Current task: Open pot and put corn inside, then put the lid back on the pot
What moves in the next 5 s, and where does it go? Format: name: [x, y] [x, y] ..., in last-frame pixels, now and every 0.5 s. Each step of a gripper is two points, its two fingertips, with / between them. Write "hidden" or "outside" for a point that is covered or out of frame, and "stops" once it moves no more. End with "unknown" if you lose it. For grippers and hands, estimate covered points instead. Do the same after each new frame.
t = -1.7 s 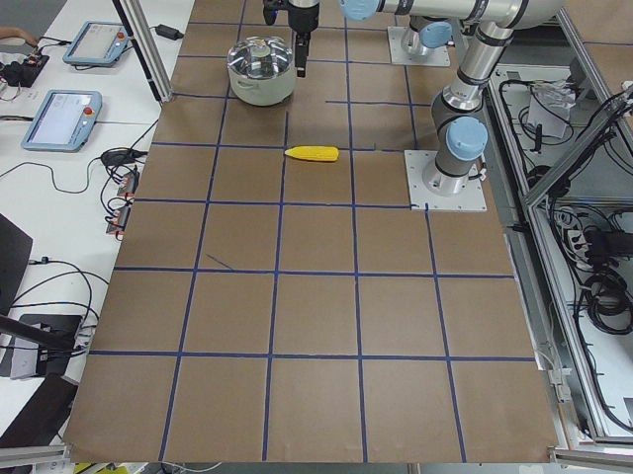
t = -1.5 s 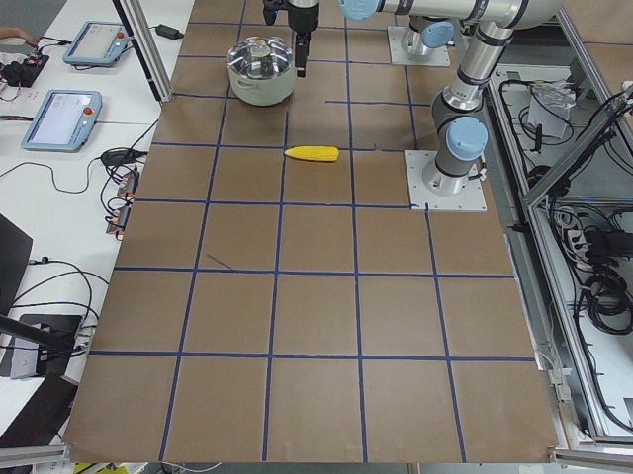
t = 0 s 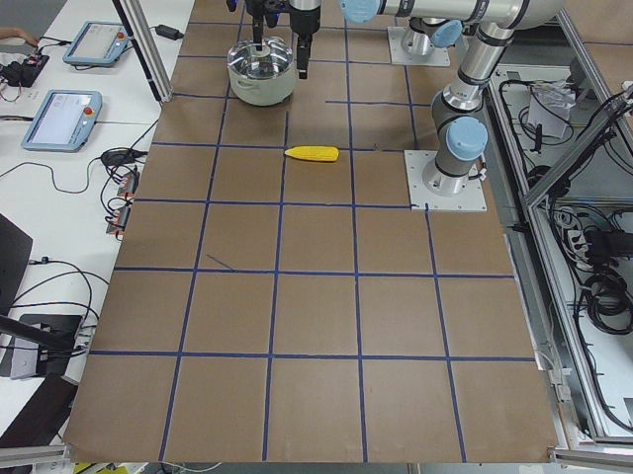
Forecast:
glass pot lid: [260, 55] [260, 55] [260, 54] [262, 42] [264, 25] hidden hidden hidden hidden hidden hidden
yellow corn cob: [313, 153] [313, 153] [313, 153] [313, 153] [313, 153] [313, 153] [313, 153] [313, 153] [313, 153] [299, 136] [286, 119]
robot's left gripper: [303, 79]/[306, 59] [304, 80]/[307, 60] [304, 80]/[307, 60] [304, 80]/[307, 60] [305, 82]/[308, 63] [311, 111]/[313, 91] [314, 143]/[317, 124] [317, 160]/[321, 141] [316, 163]/[319, 146] [313, 157]/[315, 149] [293, 131]/[294, 123]
robot's right gripper: [260, 51]/[262, 36] [260, 53]/[261, 39] [259, 52]/[260, 43] [259, 46]/[260, 38] [263, 19]/[264, 11] outside outside stops

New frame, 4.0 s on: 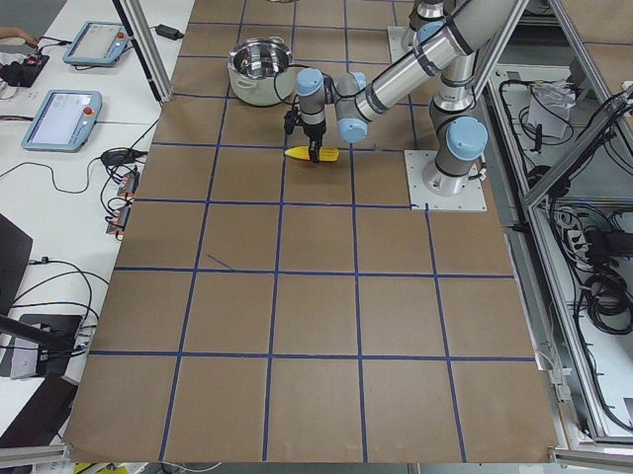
yellow corn cob: [313, 153] [299, 136] [286, 119] [269, 83] [254, 49] [253, 55] [254, 62] [256, 71] stops
robot's left gripper: [316, 163]/[319, 146] [313, 157]/[315, 149] [293, 131]/[294, 123] [273, 83]/[274, 78] [259, 54]/[260, 49] [258, 60]/[259, 55] [259, 66]/[260, 61] [260, 73]/[262, 62] [257, 68]/[260, 50] [258, 67]/[260, 48] [278, 74]/[281, 55]
robot's right gripper: outside outside outside outside outside outside outside outside outside outside [278, 1]/outside

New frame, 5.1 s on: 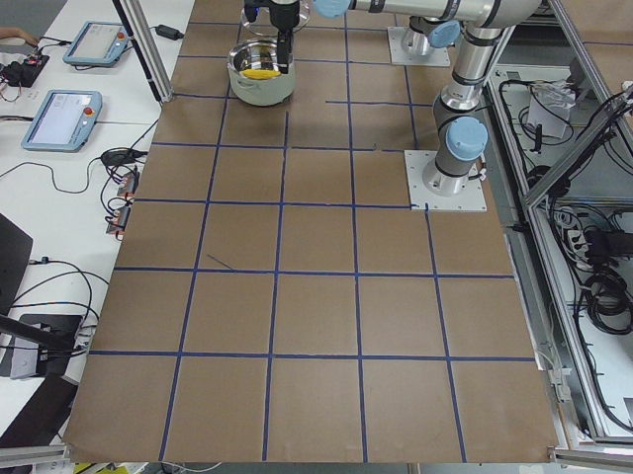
glass pot lid: [276, 13] [270, 29] [264, 45] [261, 54] stops
robot's left gripper: [284, 73]/[287, 54] [298, 73]/[299, 54] stops
robot's right gripper: [274, 8]/outside [261, 36]/[261, 27] [261, 46]/[260, 38] [260, 49]/[260, 41] [260, 49]/[259, 41] [259, 50]/[259, 42] [257, 51]/[257, 43] [256, 51]/[256, 41] [254, 49]/[254, 36] [255, 20]/[255, 5] outside

